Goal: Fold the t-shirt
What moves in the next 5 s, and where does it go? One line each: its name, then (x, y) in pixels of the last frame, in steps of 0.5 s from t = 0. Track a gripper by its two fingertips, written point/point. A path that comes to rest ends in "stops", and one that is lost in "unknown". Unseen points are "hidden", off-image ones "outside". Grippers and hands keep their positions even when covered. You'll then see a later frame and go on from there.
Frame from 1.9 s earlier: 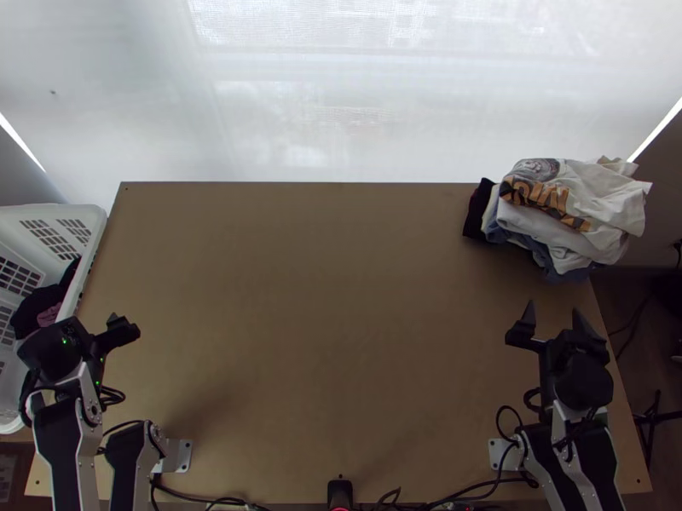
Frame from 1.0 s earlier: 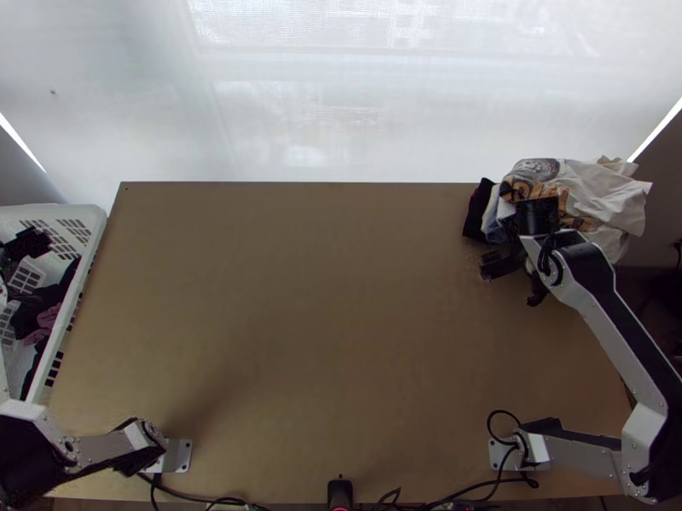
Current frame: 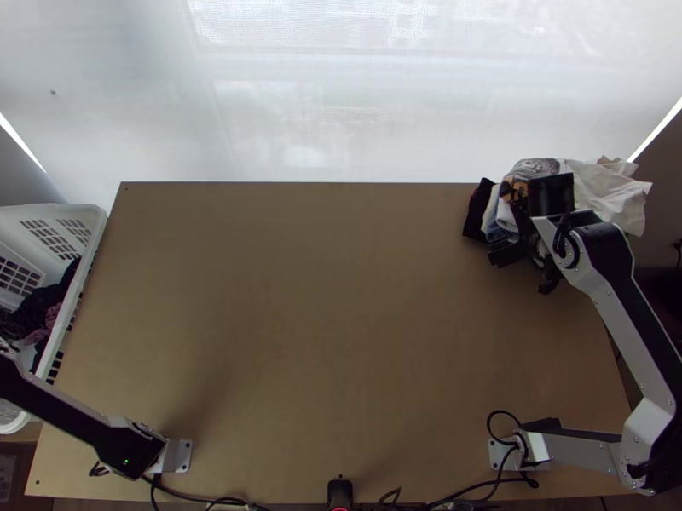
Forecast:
black t-shirt: (37, 307) (37, 307) (32, 312) (19, 316) (32, 244) (91, 176) (335, 298) (332, 369) (334, 329) (335, 320) (335, 320)
robot's left gripper: (19, 347)/(47, 323) (31, 358)/(51, 340) (36, 354)/(36, 354) outside outside (48, 100)/(48, 100) (299, 244)/(299, 244) (335, 324)/(335, 324) (318, 246)/(329, 253) (247, 200)/(285, 216) (187, 240)/(227, 253)
robot's right gripper: (503, 244)/(547, 226) (503, 251)/(547, 232) (504, 254)/(547, 235) (505, 250)/(549, 232) (512, 250)/(559, 233) (522, 265)/(570, 249) (535, 275)/(586, 262) (536, 286)/(587, 273) (507, 292)/(551, 271) (441, 304)/(474, 275) (381, 328)/(401, 296)

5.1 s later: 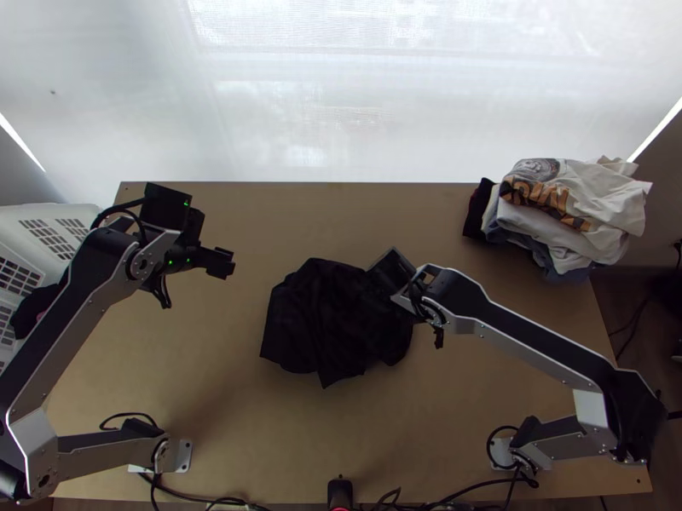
black t-shirt: (335, 320) (335, 320) (335, 320) (335, 320) (350, 303) (377, 275) (403, 246) stops
robot's left gripper: (184, 246)/(225, 259) (185, 259)/(224, 273) (186, 265)/(224, 281) (191, 267)/(228, 284) (201, 269)/(237, 288) (232, 293)/(262, 318) (262, 327)/(285, 359) (321, 294)/(343, 324) (370, 278)/(390, 308) (395, 287)/(411, 317) (401, 295)/(402, 296)
robot's right gripper: (371, 331)/(389, 299) (344, 337)/(360, 303) (343, 351)/(357, 317) (339, 321)/(339, 319) (345, 250)/(345, 250) (391, 179)/(391, 179) (454, 121)/(454, 121) (449, 127)/(450, 126) (443, 140)/(444, 140) (443, 144)/(444, 144) (447, 145)/(448, 145)

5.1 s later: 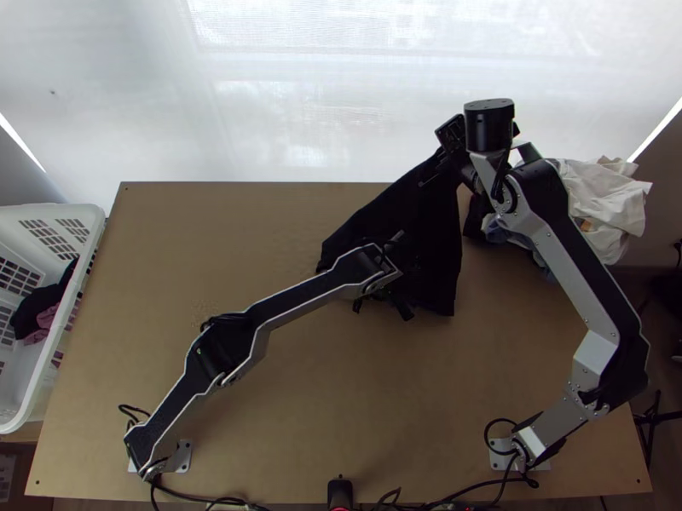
black t-shirt: (407, 246) (371, 206) (335, 166) (309, 170) (304, 226) (309, 247) (315, 255) (322, 264) stops
robot's left gripper: (400, 288)/(401, 289) (336, 211)/(337, 212) (191, 132)/(193, 133) (85, 102)/(87, 102) (68, 180)/(70, 181) (197, 207)/(199, 208) (199, 190)/(200, 191) (202, 205)/(203, 205) (204, 218)/(205, 219) (196, 217)/(197, 217) (194, 214)/(195, 215)
robot's right gripper: (449, 144)/(449, 144) (464, 128)/(464, 128) (515, 103)/(516, 103) (531, 114)/(532, 114) (531, 168)/(532, 168) (449, 175)/(449, 175) (424, 172)/(426, 170) (388, 202)/(419, 180) (351, 221)/(382, 192) (297, 315)/(312, 276) (264, 343)/(276, 304)

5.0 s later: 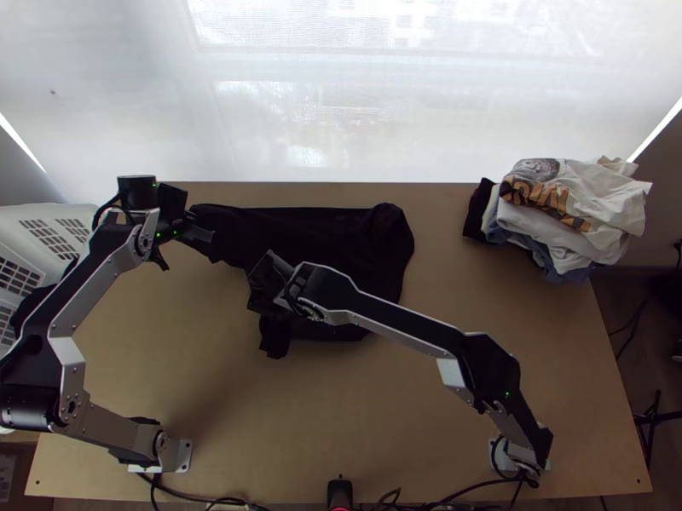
black t-shirt: (323, 268) (323, 268) (322, 265) (316, 246) (321, 227) (378, 255) (386, 269) stops
robot's left gripper: (194, 214)/(195, 215) (196, 215)/(197, 215) (191, 212)/(192, 212) (173, 203)/(175, 204) (149, 193)/(150, 194) (197, 254)/(224, 265) (272, 295)/(294, 318) (337, 301)/(350, 335) (368, 308)/(376, 344) (372, 326)/(377, 356) (376, 339)/(376, 340)
robot's right gripper: (264, 343)/(276, 304) (264, 331)/(274, 307) (282, 299)/(282, 299) (350, 240)/(350, 240) (424, 177)/(424, 177) (452, 187)/(452, 187) (447, 212)/(447, 212) (444, 209)/(444, 209) (442, 207)/(442, 207) (447, 207)/(447, 207) (450, 212)/(450, 212)

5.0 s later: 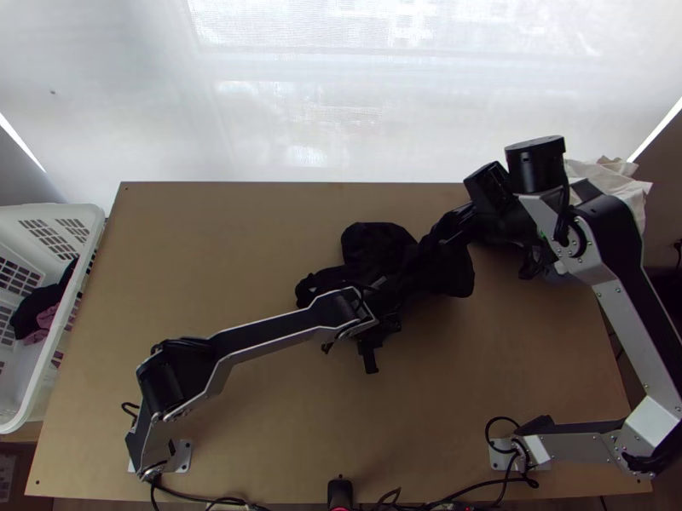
black t-shirt: (386, 274) (386, 274) (385, 265) (378, 241) (369, 213) (375, 243) (376, 278) (372, 307) (370, 313) stops
robot's left gripper: (376, 339)/(376, 340) (379, 325)/(379, 325) (357, 261)/(357, 261) (267, 187)/(267, 187) (177, 128)/(177, 128) (101, 147)/(101, 147) (202, 261)/(202, 261) (253, 269)/(253, 269) (257, 259)/(265, 265) (273, 285)/(292, 297) (291, 325)/(309, 336)
robot's right gripper: (450, 212)/(450, 212) (454, 209)/(454, 209) (472, 192)/(472, 192) (508, 170)/(508, 170) (558, 146)/(558, 146) (622, 149)/(622, 149) (550, 192)/(550, 192) (466, 205)/(466, 205) (452, 205)/(452, 205) stops

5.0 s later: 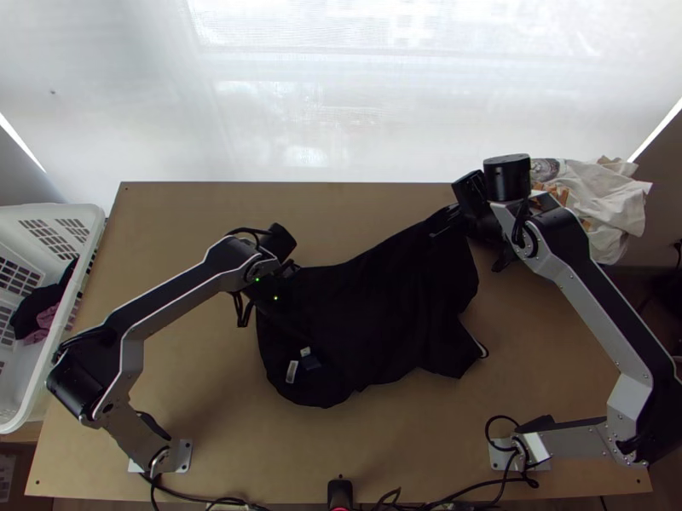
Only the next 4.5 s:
black t-shirt: (370, 313) (370, 313) (370, 314) (371, 314) (375, 300) (362, 265) (349, 223) (348, 236) (351, 286) (346, 303)
robot's left gripper: (291, 325)/(309, 336) (300, 332)/(319, 342) (312, 331)/(330, 340) (323, 333)/(323, 333) (293, 270)/(293, 270) (231, 179)/(231, 179) (140, 129)/(140, 129) (4, 124)/(4, 124) outside (130, 205)/(130, 205)
robot's right gripper: (448, 207)/(448, 207) (449, 210)/(449, 210) (451, 215)/(451, 215) (454, 216)/(454, 216) (471, 191)/(471, 191) (501, 154)/(501, 154) (541, 129)/(541, 129) (625, 131)/(625, 131) outside (528, 205)/(528, 205)

